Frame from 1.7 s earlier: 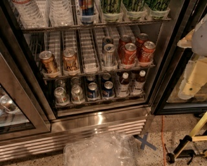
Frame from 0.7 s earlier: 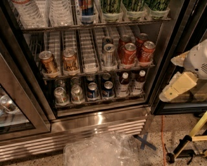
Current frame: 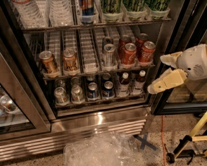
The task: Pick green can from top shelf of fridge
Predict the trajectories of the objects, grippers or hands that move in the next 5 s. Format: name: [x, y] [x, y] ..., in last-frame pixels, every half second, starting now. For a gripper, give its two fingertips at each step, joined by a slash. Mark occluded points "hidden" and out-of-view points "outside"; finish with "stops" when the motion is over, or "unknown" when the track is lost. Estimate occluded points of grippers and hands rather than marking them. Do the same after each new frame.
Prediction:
robot gripper: [150, 90]/[161, 58] [147, 88]/[159, 57] [140, 79]/[157, 51] [131, 66]/[156, 44] [125, 52]/[157, 36] [121, 43]/[157, 30] [120, 40]/[157, 28] [118, 35]/[156, 23] [116, 27]/[153, 14] [115, 19]/[149, 6] [118, 15]/[148, 3]

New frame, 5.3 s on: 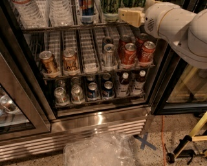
green can: [134, 5] [134, 5] [134, 5] [134, 5] [134, 5] [134, 5] [134, 5] [134, 5] [134, 5] [133, 3] [133, 1]
robot gripper: [119, 14]/[148, 2] [124, 11]/[151, 0] [126, 7]/[151, 0] [125, 7]/[150, 0] [125, 6]/[149, 0] [125, 5]/[148, 0] [124, 3]/[146, 0] [124, 3]/[145, 0] [125, 3]/[143, 0] [125, 1]/[142, 0] [127, 0]/[143, 0]

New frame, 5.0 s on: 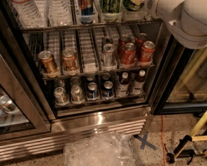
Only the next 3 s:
green can: [133, 1] [137, 1] [139, 4] [140, 8] [139, 14] [134, 32] [131, 54]
robot gripper: [127, 0]/[143, 0] [131, 0]/[146, 0] [132, 2]/[147, 0] [132, 7]/[147, 2] [128, 15]/[144, 8] [121, 40]/[139, 27] [118, 64]/[136, 46]

